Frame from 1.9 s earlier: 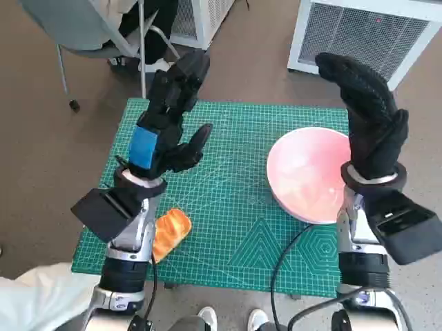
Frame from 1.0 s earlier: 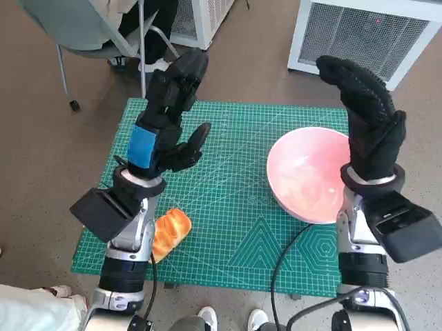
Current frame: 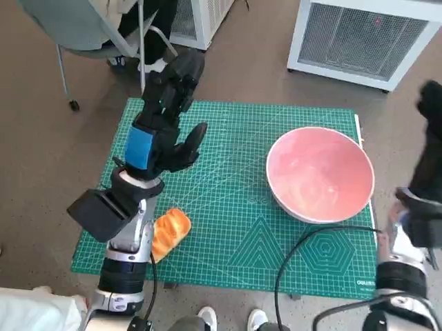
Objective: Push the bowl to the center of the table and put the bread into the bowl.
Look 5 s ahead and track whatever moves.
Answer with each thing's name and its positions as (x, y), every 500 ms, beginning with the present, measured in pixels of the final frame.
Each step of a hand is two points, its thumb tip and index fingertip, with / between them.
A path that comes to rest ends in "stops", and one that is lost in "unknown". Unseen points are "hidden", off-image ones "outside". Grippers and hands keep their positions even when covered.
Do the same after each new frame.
pink bowl: (320, 175) (320, 175) (320, 175) (318, 174) (299, 168) (274, 166) (270, 166) (266, 166) (262, 165) stops
left robot hand: (204, 124)/(200, 54) (202, 125)/(197, 55) (202, 126)/(197, 58) (200, 125)/(194, 59) (189, 126)/(182, 60) (180, 129)/(173, 65) (171, 156)/(166, 94) (161, 183)/(159, 122) (151, 210)/(151, 151) (155, 237)/(160, 181) (163, 250)/(168, 196)
right robot hand: (441, 146)/(427, 85) (441, 169)/(436, 117) (433, 160)/(403, 145) (399, 152)/(372, 143) (378, 140)/(351, 133) (354, 127)/(327, 121) (368, 117)/(334, 99) (381, 107)/(340, 77) (394, 97)/(347, 54) (384, 114)/(330, 62) (381, 118)/(326, 64)

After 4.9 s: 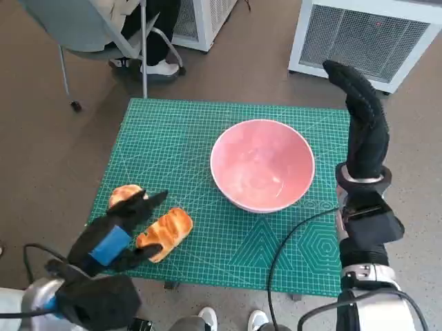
oblong orange bread: (164, 234) (164, 234) (165, 233) (165, 231) (162, 226) (160, 221) (165, 206) (198, 154) (233, 111) (251, 119) (261, 136)
left robot hand: (161, 248)/(166, 193) (170, 258)/(176, 205) (173, 251)/(180, 207) (176, 245)/(182, 208) (175, 240)/(179, 207) (174, 234)/(177, 207) (179, 221)/(181, 196) (212, 175)/(215, 147) (246, 135)/(251, 106) (261, 140)/(271, 115) (269, 154)/(282, 132)
right robot hand: (382, 117)/(327, 64) (379, 119)/(325, 66) (377, 120)/(323, 66) (375, 121)/(320, 67) (374, 122)/(320, 68) (374, 122)/(320, 69) (374, 123)/(320, 70) (374, 122)/(320, 70) (374, 122)/(320, 70) (378, 124)/(325, 71) (382, 126)/(329, 72)

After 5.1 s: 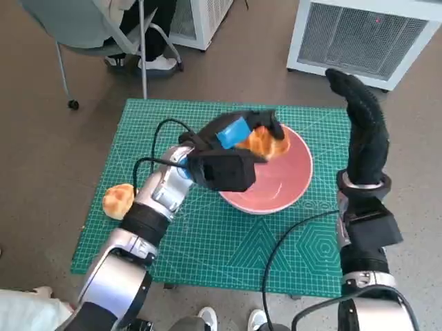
oblong orange bread: (260, 143) (264, 167) (256, 170) stops
round bread bun: (122, 201) (122, 201) (122, 201) (126, 200) (126, 200) (126, 200) (126, 200) (126, 200) (135, 185) (150, 159) (165, 133)
left robot hand: (267, 161)/(282, 137) (256, 166)/(282, 114) (198, 158)/(218, 86) (137, 175)/(147, 107) (121, 195)/(128, 132) (127, 209)/(137, 151) (132, 219)/(144, 168) (133, 218)/(144, 174) (142, 203)/(153, 163) (156, 178)/(168, 141) (170, 153)/(183, 119)
right robot hand: (382, 126)/(329, 72) (381, 125)/(329, 70) (381, 126)/(328, 72) (378, 127)/(325, 74) (375, 125)/(319, 74) stops

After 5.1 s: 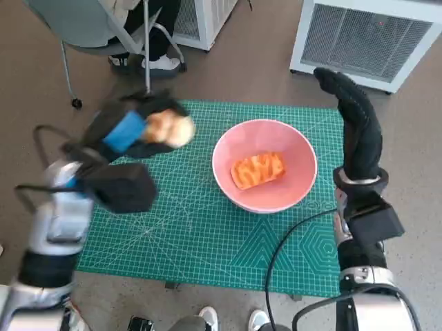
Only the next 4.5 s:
round bread bun: (168, 128) (215, 131) (253, 138) (261, 168) (267, 193) stops
left robot hand: (173, 148)/(186, 114) (217, 149)/(235, 119) (254, 155)/(277, 123) (262, 167)/(291, 121) (267, 154)/(288, 93) (261, 128)/(261, 54) (243, 111)/(230, 30) (235, 112)/(224, 31) (226, 114)/(219, 32) (220, 114)/(216, 33)
right robot hand: (376, 123)/(318, 71) (378, 122)/(320, 69) (381, 122)/(322, 68) (385, 124)/(327, 69) (389, 124)/(330, 68) (395, 119)/(332, 63) (413, 103)/(339, 48) (414, 96)/(334, 42) (415, 89)/(329, 35) (416, 85)/(327, 31)

